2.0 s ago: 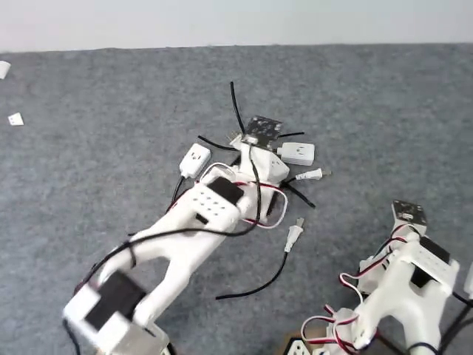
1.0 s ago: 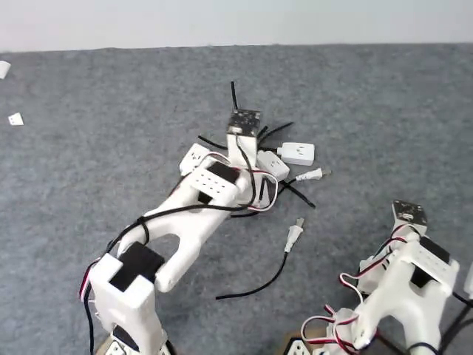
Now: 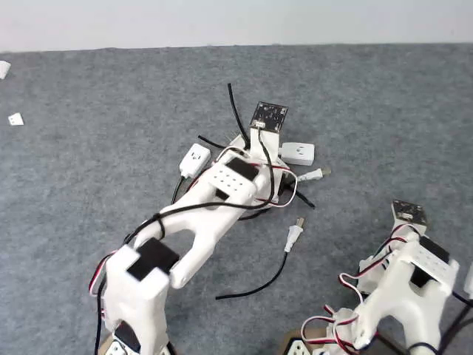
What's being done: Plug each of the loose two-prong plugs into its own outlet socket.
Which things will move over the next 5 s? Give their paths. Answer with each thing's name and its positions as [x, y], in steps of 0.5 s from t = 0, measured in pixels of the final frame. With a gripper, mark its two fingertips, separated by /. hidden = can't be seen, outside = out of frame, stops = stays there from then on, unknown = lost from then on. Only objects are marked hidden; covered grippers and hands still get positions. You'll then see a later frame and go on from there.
white three-socket outlet with black cord: hidden hidden hidden [240, 178] [240, 178] [239, 179] [235, 181] [216, 198] [211, 219] [211, 223] [211, 223]
left gripper: [249, 178]/[262, 182] [242, 179]/[259, 182] [235, 179]/[257, 182] [229, 181]/[259, 183] [228, 185]/[263, 186] [229, 187]/[255, 189] [225, 186]/[237, 189] [200, 193]/[209, 196] [190, 221]/[201, 224] [172, 226]/[200, 232] [148, 227]/[191, 234]

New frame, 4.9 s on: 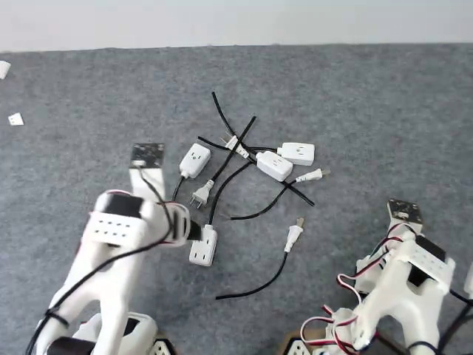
white two-prong plug with black cord: [281, 263] [281, 263] [281, 263] [281, 263] [281, 263] [281, 263] [281, 258] [282, 231] [303, 218] [356, 223] [373, 231]
white two-prong plug with curved black cord: [282, 192] [282, 192] [282, 192] [282, 192] [282, 192] [282, 192] [282, 192] [281, 190] [305, 193] [366, 206] [364, 209]
left gripper: [155, 226]/[200, 233] [129, 226]/[154, 233] [115, 237]/[129, 240] [107, 242]/[132, 241] [105, 239]/[132, 237] [105, 235]/[131, 232] stops
right gripper: [375, 265]/[385, 268] [347, 257]/[357, 257] [308, 252]/[321, 246] [292, 270]/[294, 246] [288, 272]/[284, 245] [287, 268]/[280, 244] [288, 254]/[284, 244] [293, 232]/[292, 223] [317, 222]/[319, 216] [367, 232]/[375, 231] [392, 244]/[400, 246]

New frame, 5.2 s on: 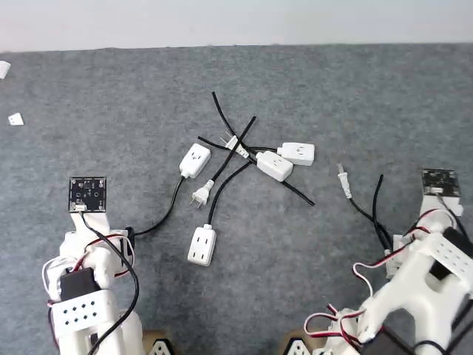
white two-prong plug with black cord: [379, 234] [379, 234] [373, 236] [367, 238] [367, 238] [367, 238] [367, 238] [366, 238] [363, 236] [361, 235] [359, 234]
right gripper: [400, 248]/[409, 251] [395, 250]/[408, 253] [387, 254]/[406, 257] [389, 248]/[409, 252] [369, 237]/[390, 236] [366, 239]/[388, 237] [365, 242]/[382, 239] [364, 243]/[376, 239] [363, 243]/[373, 239] [361, 242]/[369, 238] [360, 242]/[369, 238]

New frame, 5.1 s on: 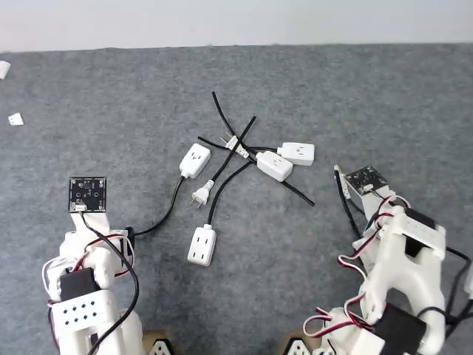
white two-prong plug with black cord: [358, 234] [353, 222] [284, 197] [201, 191] hidden hidden hidden hidden hidden hidden hidden
left gripper: [105, 234]/[131, 231] [108, 234]/[135, 231] [115, 233]/[136, 235] [129, 234]/[145, 240] [135, 236]/[151, 243] [124, 230]/[138, 234] [106, 221]/[120, 221] stops
right gripper: [361, 243]/[369, 238] [357, 234]/[365, 229] [297, 225]/[306, 219] [225, 220]/[233, 212] [185, 221]/[192, 214] [193, 213]/[201, 207] [214, 206]/[223, 202] [216, 210]/[224, 207] [209, 215]/[218, 212] [213, 215]/[222, 212] [219, 213]/[227, 210]

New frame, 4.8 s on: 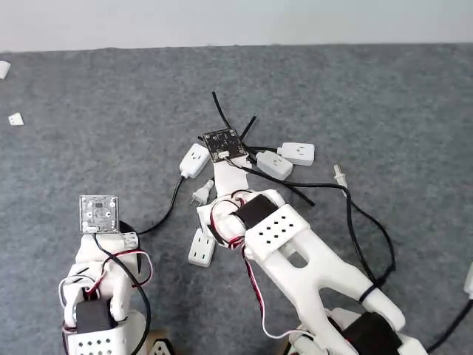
white two-prong plug with black cord: hidden hidden [210, 200] [207, 200] [203, 199] [205, 196] [225, 203] [258, 219] [272, 225] stops
white three-socket outlet with black cord: [211, 224] [211, 224] [211, 224] [211, 224] [211, 224] [211, 224] [215, 226] [221, 229] stops
right gripper: [220, 213]/[228, 210] [217, 214]/[226, 211] [208, 219]/[217, 216] [206, 220]/[215, 217] [203, 220]/[212, 217] [204, 216]/[213, 213] [223, 217]/[232, 214] [254, 223]/[263, 220] [267, 225]/[276, 222] stops

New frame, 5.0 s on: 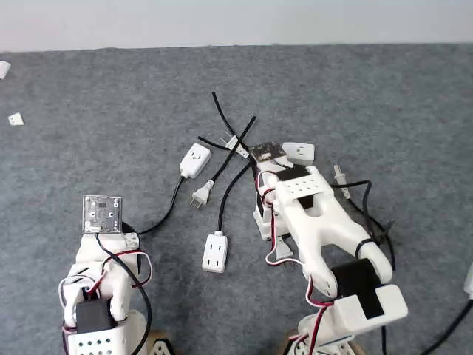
white two-prong plug with black cord: [268, 226] [268, 226] [254, 208] [193, 194] [170, 194] hidden hidden hidden [208, 200] [188, 225] [191, 229]
left gripper: [107, 221]/[121, 223] [107, 221]/[121, 223] [109, 223]/[122, 225] [124, 221]/[136, 225] [136, 229]/[148, 235] [137, 228]/[149, 234] [133, 226]/[148, 231] [128, 225]/[147, 228] [125, 224]/[147, 227] [140, 231]/[153, 240] [152, 243]/[160, 252]
right gripper: [265, 227]/[273, 223] [265, 228]/[273, 224] [254, 217]/[263, 213] [207, 216]/[215, 210] [184, 218]/[192, 212] [187, 214]/[196, 208] [197, 214]/[206, 209] [207, 215]/[215, 211] [208, 219]/[217, 214] [193, 242]/[201, 235] [191, 243]/[199, 237]

